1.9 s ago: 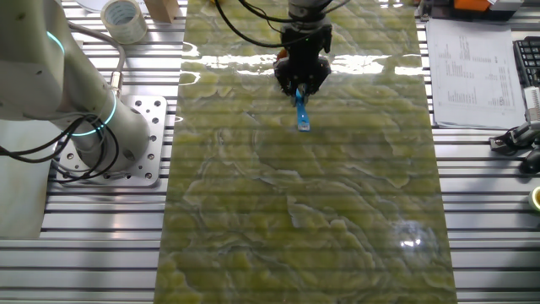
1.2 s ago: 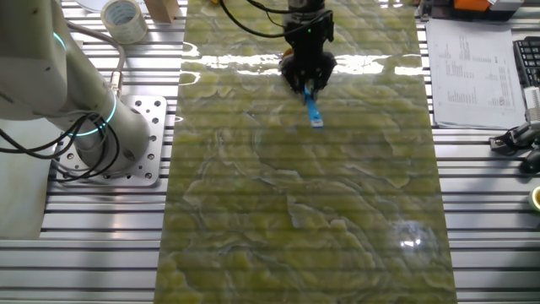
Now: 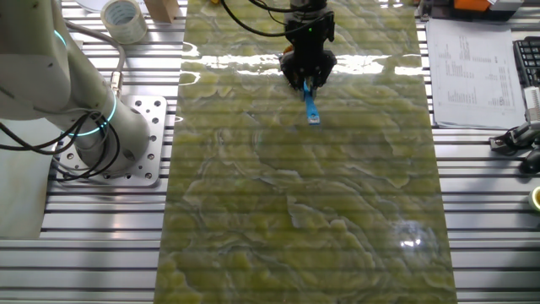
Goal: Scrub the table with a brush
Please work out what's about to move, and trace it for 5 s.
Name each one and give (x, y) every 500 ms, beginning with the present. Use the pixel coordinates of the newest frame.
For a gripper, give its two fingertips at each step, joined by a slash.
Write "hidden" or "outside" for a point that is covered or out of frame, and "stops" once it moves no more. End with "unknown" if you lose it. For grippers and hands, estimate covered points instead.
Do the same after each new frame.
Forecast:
blue-handled scrub brush: (302, 80) (302, 80) (300, 80) (297, 80) (287, 77) (284, 74) (294, 77) (303, 84) (300, 84) (294, 81) (287, 76)
gripper: (303, 102)/(309, 102) (303, 102)/(308, 101) (303, 103)/(309, 102) (300, 103)/(305, 102) (286, 98)/(291, 97) (283, 96)/(289, 95) (294, 98)/(300, 97) (305, 107)/(310, 106) (306, 110)/(311, 108) (298, 105)/(304, 104) (286, 97)/(291, 96)

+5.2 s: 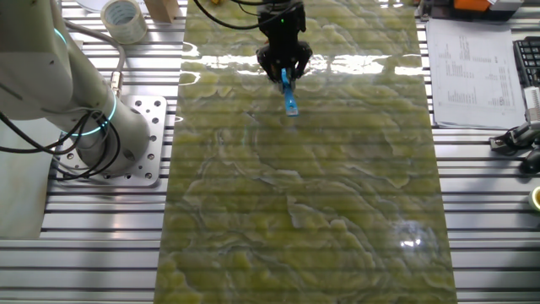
blue-handled scrub brush: (283, 74) (290, 76) (290, 76) (289, 77) (288, 78) (281, 73) (289, 76) (300, 84) (301, 84) (289, 75) (287, 74)
gripper: (283, 95)/(288, 94) (291, 97)/(297, 96) (303, 110)/(309, 109) (305, 111)/(310, 110) (288, 99)/(294, 98) (279, 94)/(285, 93) (291, 98)/(296, 97) (305, 110)/(311, 109) (303, 109)/(309, 108) (289, 96)/(294, 96) (282, 89)/(287, 89)

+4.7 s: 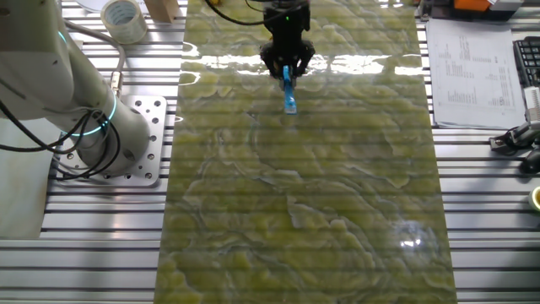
blue-handled scrub brush: (284, 72) (289, 75) (293, 78) (295, 83) (295, 98) (295, 97) (297, 89) (298, 79) (300, 76) (307, 78) (317, 81)
gripper: (284, 92)/(289, 91) (282, 88)/(287, 88) (291, 94)/(297, 94) (297, 109)/(302, 108) (297, 125)/(302, 124) (295, 125)/(301, 124) (296, 111)/(301, 111) (295, 98)/(300, 98) (295, 95)/(300, 95) (307, 99)/(313, 98) (322, 105)/(327, 104)

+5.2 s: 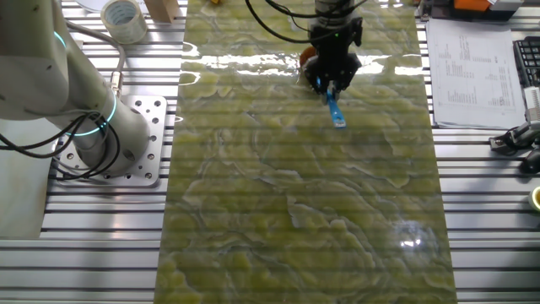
gripper: (325, 106)/(331, 105) (325, 106)/(331, 105) (326, 106)/(331, 105) (324, 111)/(340, 109) (337, 121)/(347, 120) (350, 130)/(353, 130) (355, 136)/(355, 136) (354, 139)/(354, 139) stops

